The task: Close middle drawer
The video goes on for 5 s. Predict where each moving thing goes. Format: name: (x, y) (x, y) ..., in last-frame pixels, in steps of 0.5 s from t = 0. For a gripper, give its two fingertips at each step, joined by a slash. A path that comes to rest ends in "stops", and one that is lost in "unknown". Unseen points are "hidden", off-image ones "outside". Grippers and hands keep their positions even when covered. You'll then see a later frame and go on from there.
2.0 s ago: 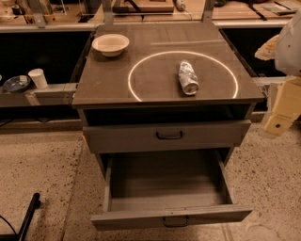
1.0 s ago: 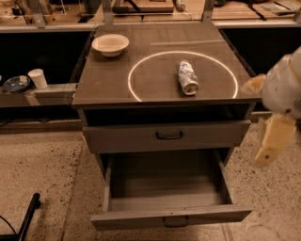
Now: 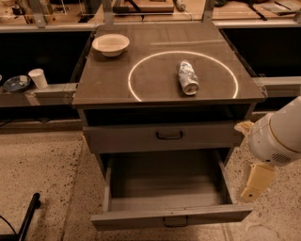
robot gripper with yellow fingers: (235, 127)/(243, 199) (219, 137)/(223, 195) (190, 168)/(191, 191) (185, 180)/(186, 189) (185, 190)/(186, 194) (188, 200)/(189, 204) (191, 209)/(192, 214) (192, 216)/(193, 221) (194, 219)/(195, 223) (196, 220)/(197, 224) (198, 221)/(198, 225)

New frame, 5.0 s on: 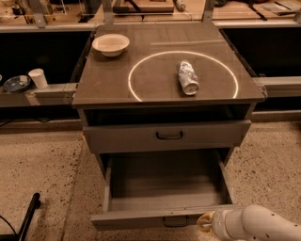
grey drawer with black handle: (169, 190) (169, 187) (168, 179) (167, 177) (167, 177) (167, 177) (167, 177) (167, 177) (166, 172) (165, 166) (165, 166)
robot gripper with yellow fingers: (198, 221)/(198, 225) (195, 215)/(198, 231) (198, 196)/(203, 239) (195, 199)/(200, 239) (189, 209)/(190, 234) (186, 213)/(187, 217) (184, 206)/(185, 210) (183, 203)/(183, 207) (185, 191)/(183, 216) (186, 180)/(181, 223) (182, 181)/(177, 218)

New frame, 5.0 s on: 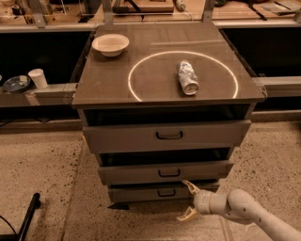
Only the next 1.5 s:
robot gripper with yellow fingers: (182, 181)/(177, 218) (177, 183)/(175, 206) (180, 177)/(176, 210) (183, 173)/(178, 215)

